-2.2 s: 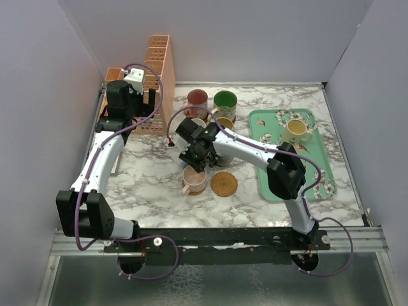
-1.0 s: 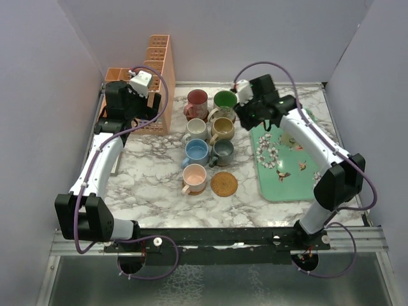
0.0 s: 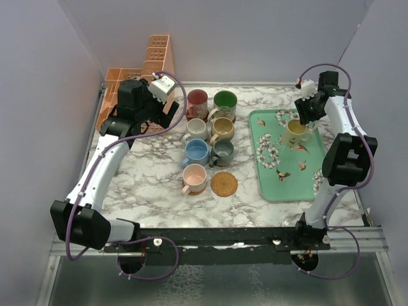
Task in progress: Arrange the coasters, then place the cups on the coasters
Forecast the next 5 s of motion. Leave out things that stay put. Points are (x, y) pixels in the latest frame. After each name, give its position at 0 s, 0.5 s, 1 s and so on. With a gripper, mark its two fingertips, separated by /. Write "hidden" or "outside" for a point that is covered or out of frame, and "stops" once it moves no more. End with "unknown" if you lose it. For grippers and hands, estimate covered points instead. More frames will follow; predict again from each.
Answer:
yellow mug: (296, 132) (294, 135) (291, 140) (289, 147) (288, 150) (286, 153) (284, 156) (284, 157) (284, 157) (283, 158) (280, 159)
robot's right gripper: (301, 123)/(309, 119) (298, 133)/(306, 131) (294, 140)/(301, 139) (289, 146)/(301, 145) (285, 154)/(298, 152) (284, 160)/(297, 158) (281, 169)/(289, 164) (286, 161)/(294, 154) (290, 146)/(299, 136) (279, 150)/(284, 142) (282, 151)/(283, 148)

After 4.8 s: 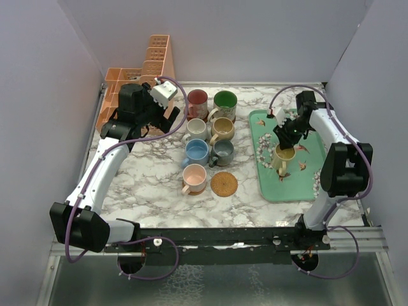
yellow mug: (283, 158) (271, 162) (254, 168) (236, 173) (228, 178) stops
robot's left gripper: (157, 102)/(176, 118) (157, 103)/(176, 119) (151, 100)/(171, 115) (141, 99)/(164, 111) stops
robot's right gripper: (281, 148)/(283, 145) (282, 153)/(283, 152) (264, 153)/(265, 152) (242, 163)/(242, 162) (233, 168)/(234, 167) (233, 169)/(234, 167) (232, 167)/(233, 166) (232, 168)/(234, 166) (229, 167)/(232, 162) stops

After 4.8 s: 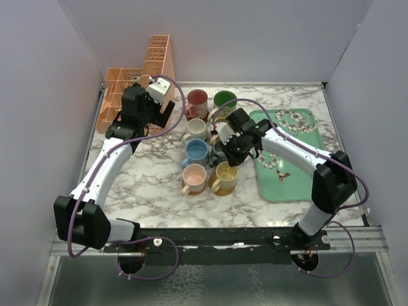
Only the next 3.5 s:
robot's left gripper: (144, 100)/(166, 112) (144, 100)/(166, 112) (144, 100)/(166, 112) (144, 100)/(166, 112) (142, 98)/(165, 110) (122, 85)/(148, 90) (124, 84)/(150, 90) (127, 88)/(153, 96)
robot's right gripper: (230, 165)/(231, 163) (230, 166)/(231, 163) (231, 166)/(232, 164) (232, 167)/(234, 164) (242, 142)/(252, 131) (262, 95)/(286, 85) (267, 103)/(292, 94) (276, 97)/(304, 87)

